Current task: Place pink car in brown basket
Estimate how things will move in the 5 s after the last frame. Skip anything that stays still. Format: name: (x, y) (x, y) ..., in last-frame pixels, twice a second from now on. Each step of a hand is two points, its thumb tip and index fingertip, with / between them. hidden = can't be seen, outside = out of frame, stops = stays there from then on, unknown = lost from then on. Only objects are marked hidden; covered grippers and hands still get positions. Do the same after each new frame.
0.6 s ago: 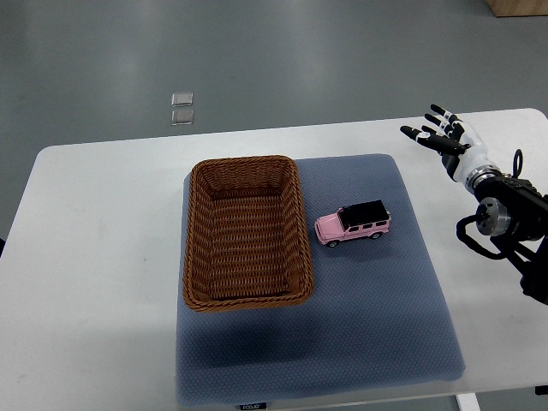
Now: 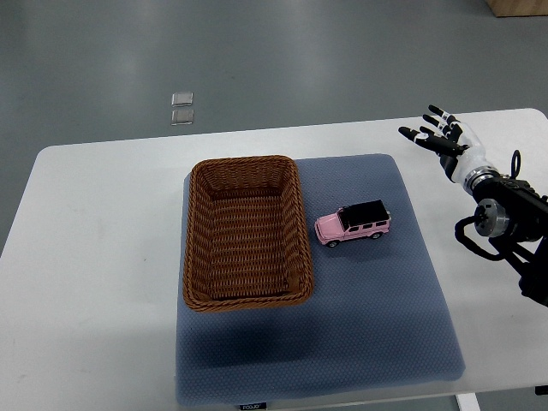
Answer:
five-fingered robot hand: (400, 130)/(430, 107) (397, 129)/(426, 105) (395, 127)/(423, 103) (393, 126)/(420, 101) (393, 126)/(420, 101) (393, 124)/(416, 92) (388, 141)/(394, 98) (384, 195)/(358, 146) (375, 231)/(342, 179) (368, 232)/(339, 191) (364, 226)/(340, 194)

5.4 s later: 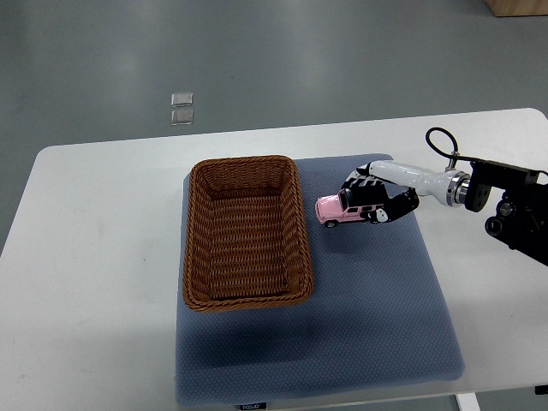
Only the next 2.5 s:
pink toy car: (353, 205) (327, 163) (258, 197) (249, 222) (251, 227) (251, 227)
five-fingered robot hand: (363, 215)/(343, 188) (339, 173)/(317, 143) (274, 204)/(248, 174) (267, 222)/(233, 187) (282, 170)/(260, 116) (344, 127)/(351, 91)

